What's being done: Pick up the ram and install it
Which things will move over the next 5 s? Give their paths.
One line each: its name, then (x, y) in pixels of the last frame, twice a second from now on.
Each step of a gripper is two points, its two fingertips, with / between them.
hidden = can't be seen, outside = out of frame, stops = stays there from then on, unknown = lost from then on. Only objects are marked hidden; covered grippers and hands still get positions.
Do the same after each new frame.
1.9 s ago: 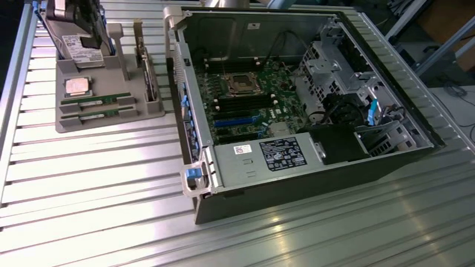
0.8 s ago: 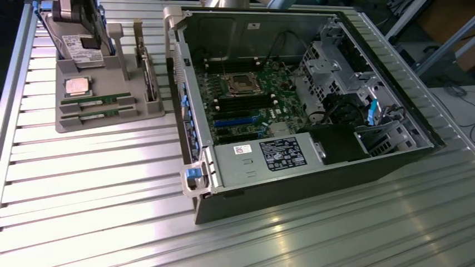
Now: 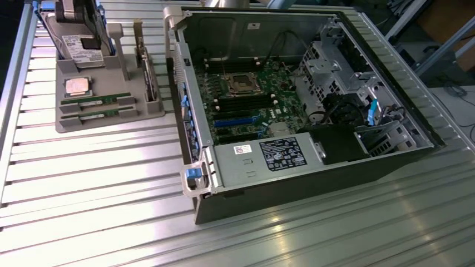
black robot gripper: (91, 48)/(91, 42) (91, 51)/(92, 44) (92, 54)/(93, 47) (94, 57)/(94, 50) (94, 59)/(95, 52) (95, 61)/(95, 54) (95, 62)/(96, 55) (96, 64)/(97, 57) (97, 65)/(97, 59) (97, 67)/(98, 61) (98, 69)/(99, 63)

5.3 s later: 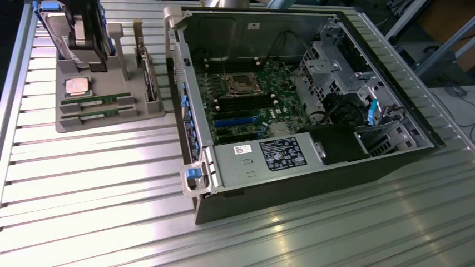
black robot gripper: (99, 70)/(99, 64) (99, 72)/(100, 66) (100, 74)/(101, 67) (101, 76)/(102, 69) (101, 77)/(102, 71) (102, 78)/(103, 72) (102, 79)/(103, 73) (103, 81)/(103, 74) (104, 82)/(104, 76) stops

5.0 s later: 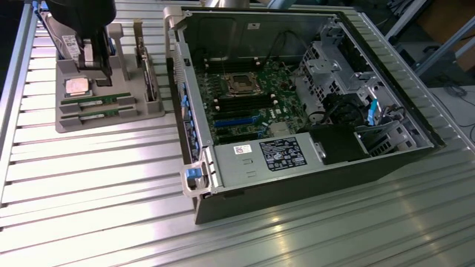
black robot gripper: (105, 85)/(105, 79) (105, 87)/(105, 80) (105, 88)/(105, 81) (106, 89)/(106, 83) (107, 91)/(107, 84) (107, 92)/(107, 85) (107, 94)/(107, 87) (108, 95)/(108, 88) (108, 97)/(108, 90) stops

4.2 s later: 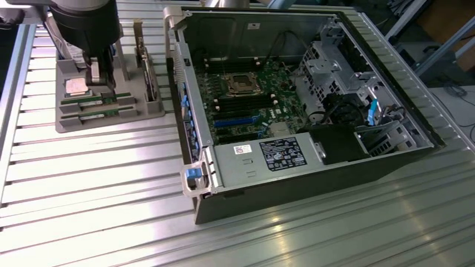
black robot gripper: (108, 97)/(108, 90) (109, 98)/(109, 92) (109, 100)/(109, 93) (109, 101)/(109, 94) (109, 102)/(109, 95) (109, 104)/(109, 97) (109, 105)/(109, 99) (109, 107)/(109, 100) stops

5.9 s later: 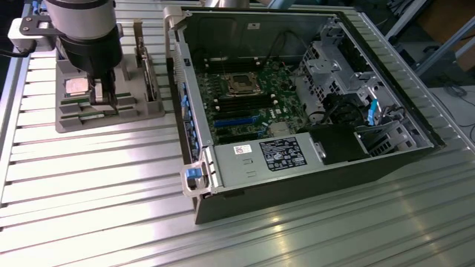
black robot gripper: (111, 114)/(110, 108) (110, 116)/(109, 109) (108, 116)/(108, 110) (106, 114)/(105, 107) (104, 112)/(103, 105) stops

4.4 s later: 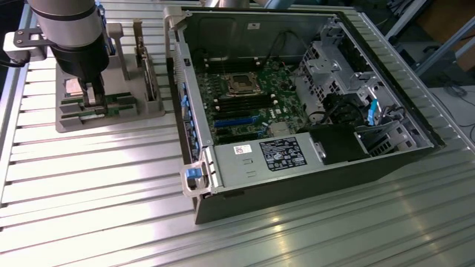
green RAM stick: (98, 114) (98, 113) (97, 113) (97, 111) (97, 110) (96, 109) (95, 107) (94, 104) (93, 103) stops
black robot gripper: (102, 113)/(102, 111) (101, 113)/(101, 110) (101, 112)/(101, 110) (100, 111)/(100, 109) (100, 109)/(100, 107) (99, 108)/(99, 106) (98, 106)/(98, 104) (97, 104)/(97, 101) (96, 102)/(96, 100) stops

